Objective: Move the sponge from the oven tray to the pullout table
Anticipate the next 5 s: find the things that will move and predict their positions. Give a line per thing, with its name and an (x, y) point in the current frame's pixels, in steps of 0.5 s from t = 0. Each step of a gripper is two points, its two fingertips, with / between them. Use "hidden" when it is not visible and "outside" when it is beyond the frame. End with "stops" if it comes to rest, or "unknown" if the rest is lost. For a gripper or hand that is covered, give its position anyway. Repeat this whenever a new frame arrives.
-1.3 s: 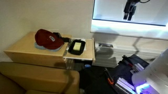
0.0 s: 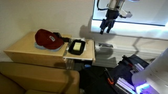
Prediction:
gripper: (107, 32)/(102, 34) (94, 30)/(87, 33) (95, 36)/(88, 38) (85, 37)/(76, 36) (83, 38)/(74, 36) (78, 39)/(71, 35) (79, 41)/(72, 38) (82, 44)/(75, 42) (82, 46)/(75, 44) (81, 48)/(73, 46) (79, 47)/(74, 46)

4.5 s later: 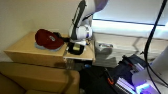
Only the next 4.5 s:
yellow sponge: (77, 47) (76, 47) (75, 44) (76, 41) (84, 38) (90, 41) (88, 46) (87, 48) stops
gripper: (81, 48)/(73, 46) (79, 47)/(74, 46) (76, 44)/(75, 44) (77, 40)/(76, 40) (86, 36)/(85, 36) (93, 40)/(92, 39) (90, 46)/(90, 46) (87, 48)/(87, 48) (90, 49)/(86, 48) (91, 44)/(83, 44)

